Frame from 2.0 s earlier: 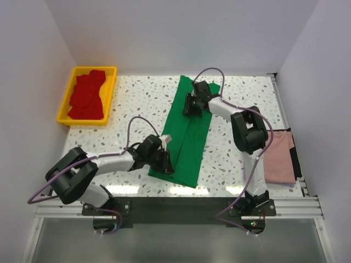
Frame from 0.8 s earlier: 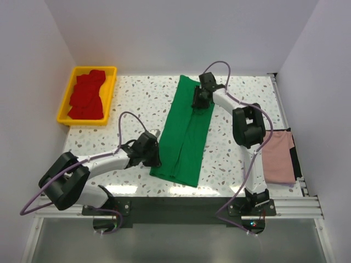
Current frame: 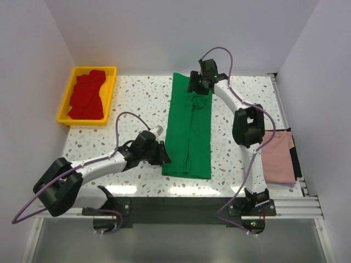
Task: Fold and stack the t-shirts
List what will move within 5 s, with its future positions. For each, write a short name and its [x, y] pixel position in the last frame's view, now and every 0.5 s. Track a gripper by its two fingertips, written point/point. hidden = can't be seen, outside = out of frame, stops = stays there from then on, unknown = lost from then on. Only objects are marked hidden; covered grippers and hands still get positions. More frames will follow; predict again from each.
green t-shirt: [189, 128] [189, 128] [189, 128] [189, 128] [189, 128] [189, 128] [188, 131] [187, 127] [187, 122] [187, 117] [187, 115]
robot's left gripper: [168, 162]/[171, 162] [165, 168]/[165, 168] [162, 172]/[164, 172] [157, 173]/[163, 173] [161, 173]/[166, 173] [165, 174]/[165, 174] [165, 183]/[165, 183] [172, 172]/[172, 172] [175, 140]/[175, 140] [171, 125]/[171, 125] [172, 115]/[172, 115]
robot's right gripper: [188, 91]/[197, 92] [193, 141]/[199, 142] [202, 160]/[209, 161] [206, 175]/[214, 177] [204, 178]/[211, 180] [206, 178]/[209, 180] [210, 181]/[210, 181] [209, 173]/[209, 173] [200, 139]/[200, 139] [201, 120]/[201, 120] [204, 115]/[204, 115]

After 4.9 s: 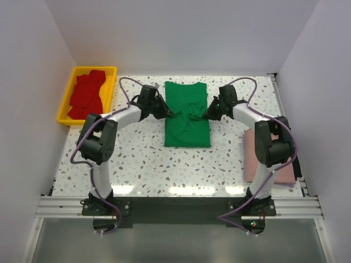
robot's left gripper: [173, 114]/[173, 114] [169, 116]/[169, 116] [166, 113]/[171, 110] [174, 111]/[175, 111] [181, 116]/[182, 116] [178, 116]/[179, 116] [170, 113]/[171, 113] [169, 115]/[171, 113] [174, 116]/[177, 115] [177, 143]/[180, 142] [166, 140]/[170, 137]
robot's right gripper: [203, 116]/[203, 116] [206, 114]/[206, 114] [205, 109]/[210, 114] [195, 111]/[201, 113] [193, 111]/[199, 113] [199, 111]/[205, 112] [199, 111]/[205, 112] [199, 111]/[207, 113] [197, 118]/[202, 120] [198, 143]/[202, 145] [206, 139]/[212, 143]

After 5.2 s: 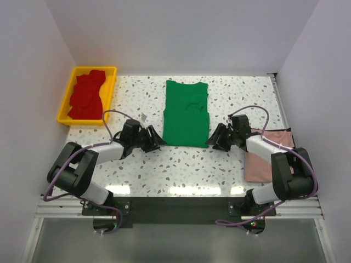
green t-shirt: [186, 115] [186, 115] [186, 115] [186, 122] [187, 138] [189, 134] [187, 126] [186, 121] stops
robot's left gripper: [160, 147]/[166, 143] [162, 144]/[167, 142] [164, 141]/[166, 140] [165, 151]/[165, 151] [165, 166]/[165, 166] [168, 138]/[168, 138] [167, 105]/[167, 105] [153, 99]/[158, 94] [177, 114]/[177, 113] [178, 123]/[180, 122] [188, 126]/[190, 125]
robot's right gripper: [206, 143]/[212, 147] [203, 143]/[209, 147] [203, 144]/[204, 145] [207, 149]/[207, 150] [213, 164]/[214, 164] [214, 145]/[215, 145] [206, 106]/[207, 106] [206, 99]/[214, 104] [193, 119]/[199, 121] [198, 121]/[206, 125] [206, 114]/[217, 119]

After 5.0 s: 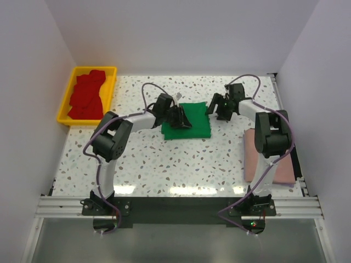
green t-shirt: [186, 121] [186, 121] [186, 122] [200, 122] [218, 118] [239, 117] [263, 119] [269, 118] [271, 120] [273, 142] [273, 150]
robot's left gripper: [189, 127]/[191, 126] [192, 131]/[195, 130] [193, 127]/[195, 127] [193, 121]/[195, 121] [192, 119]/[194, 118] [192, 116]/[195, 116] [193, 117]/[195, 116] [193, 115]/[195, 114] [192, 115]/[195, 115] [192, 123]/[194, 123] [189, 124]/[192, 124]
robot's right gripper: [206, 114]/[217, 118] [194, 114]/[206, 118] [202, 117]/[202, 117] [219, 122]/[219, 122] [238, 112]/[238, 112] [259, 113]/[259, 113] [276, 108]/[276, 109] [284, 105]/[284, 105] [290, 103]/[290, 104] [282, 131]/[290, 144] [265, 130]/[281, 147]

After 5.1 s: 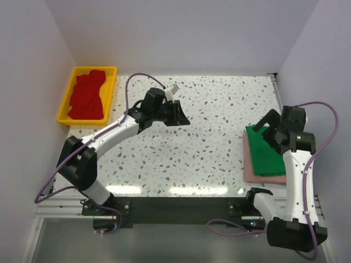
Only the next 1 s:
robot's left gripper: [186, 123]/[189, 123] [154, 125]/[160, 125] [147, 128]/[153, 128]
robot's right gripper: [254, 129]/[270, 144] [199, 139]/[217, 141] [189, 136]/[207, 135]

